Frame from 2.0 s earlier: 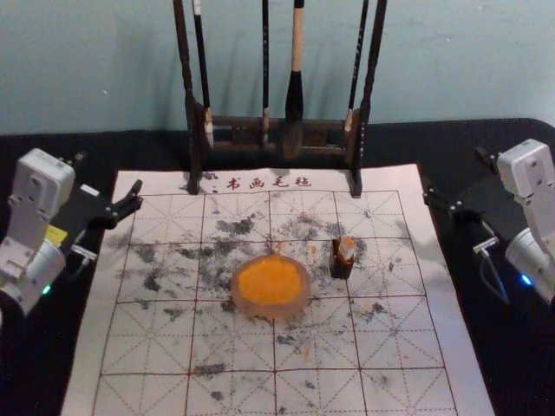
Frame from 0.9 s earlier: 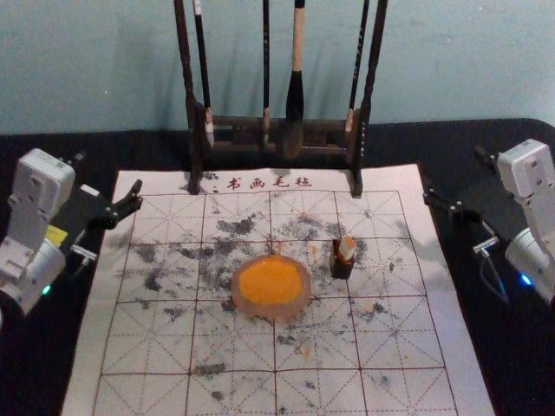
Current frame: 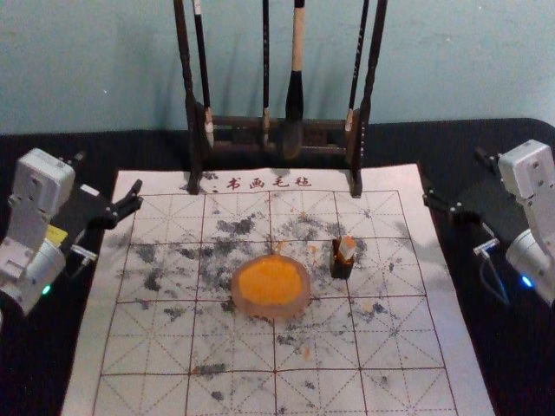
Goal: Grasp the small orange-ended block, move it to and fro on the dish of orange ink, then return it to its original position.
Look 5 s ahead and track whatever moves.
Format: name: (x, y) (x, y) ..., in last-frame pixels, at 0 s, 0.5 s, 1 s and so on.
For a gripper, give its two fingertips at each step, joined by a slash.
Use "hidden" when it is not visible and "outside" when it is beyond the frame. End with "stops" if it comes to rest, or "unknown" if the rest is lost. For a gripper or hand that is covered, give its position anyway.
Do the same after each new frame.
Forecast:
small orange ink stick: (343, 254) (343, 254) (343, 254) (343, 254) (343, 254) (344, 254) (344, 254) (343, 232) (341, 209) (331, 197) (291, 225)
robot's right gripper: (426, 178)/(476, 150) (405, 240)/(451, 210) (357, 279)/(399, 245) (325, 260)/(367, 229) (321, 253)/(363, 224) (324, 251)/(360, 226) (335, 243)/(350, 233) (341, 240)/(346, 236) (340, 215)/(346, 211) (322, 179)/(327, 174) (282, 217)/(286, 212)

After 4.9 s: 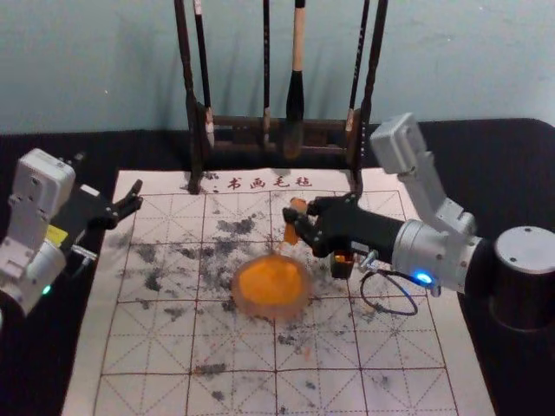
small orange ink stick: (294, 221) (280, 242) (278, 245) (275, 249) (279, 251) (286, 258) (283, 267) (269, 271) (262, 263) (264, 257) (277, 254)
robot's right gripper: (286, 210)/(290, 205) (272, 230)/(276, 225) (265, 239)/(269, 234) (264, 238)/(268, 233) (269, 236)/(273, 231) (279, 245)/(283, 240) (275, 258)/(278, 252) (255, 264)/(259, 258) (244, 255)/(248, 250) (254, 241)/(258, 236) (269, 240)/(273, 235)

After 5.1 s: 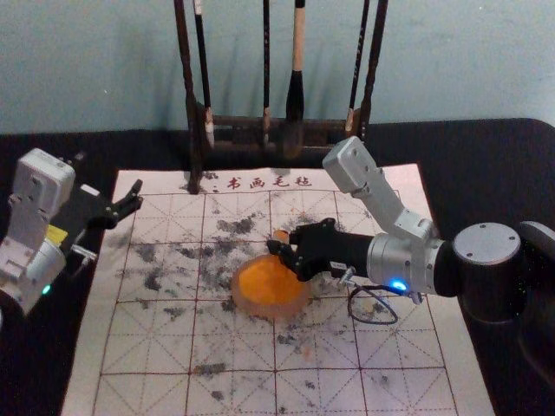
small orange ink stick: (279, 253) (283, 262) (271, 273) (259, 270) (263, 256) (275, 253) (281, 263) (270, 272) (261, 268) (266, 256) (271, 247)
robot's right gripper: (271, 241)/(275, 236) (272, 249)/(276, 244) (260, 262)/(264, 257) (247, 258)/(251, 253) (252, 241)/(256, 236) (268, 238)/(272, 233) (275, 249)/(279, 244) (260, 261)/(264, 256) (246, 255)/(249, 250) (251, 239)/(255, 234) (262, 236)/(266, 232)

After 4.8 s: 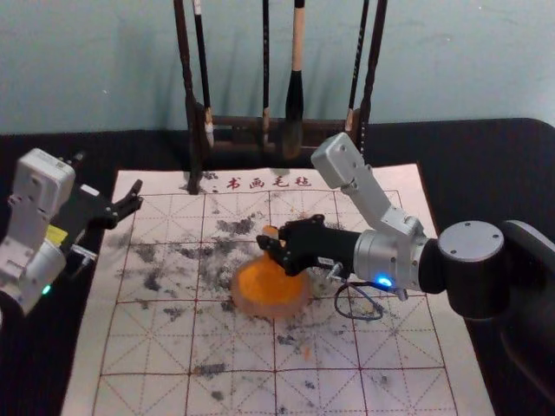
small orange ink stick: (270, 249) (276, 241) (313, 204) (343, 209) (350, 229) (348, 237) (347, 242) (345, 247) (343, 248) stops
robot's right gripper: (260, 235)/(265, 230) (265, 227)/(269, 223) (297, 182)/(303, 177) (344, 195)/(350, 190) (346, 217)/(351, 213) (344, 222)/(350, 218) (342, 229)/(348, 225) (340, 233)/(345, 229) (335, 235)/(340, 231) (335, 235)/(341, 231) (324, 240)/(348, 223)

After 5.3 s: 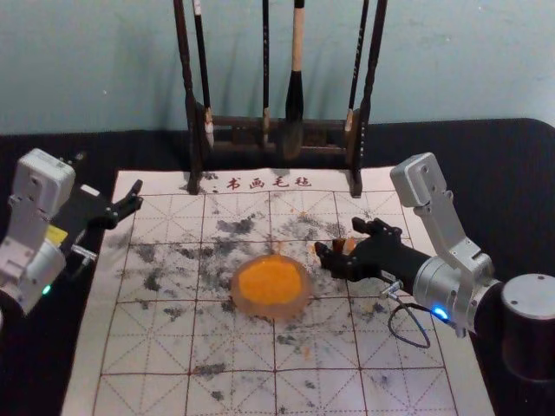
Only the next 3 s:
robot's right gripper: (319, 243)/(353, 220) (317, 222)/(361, 195) (381, 168)/(437, 147) (388, 201)/(441, 182) stops

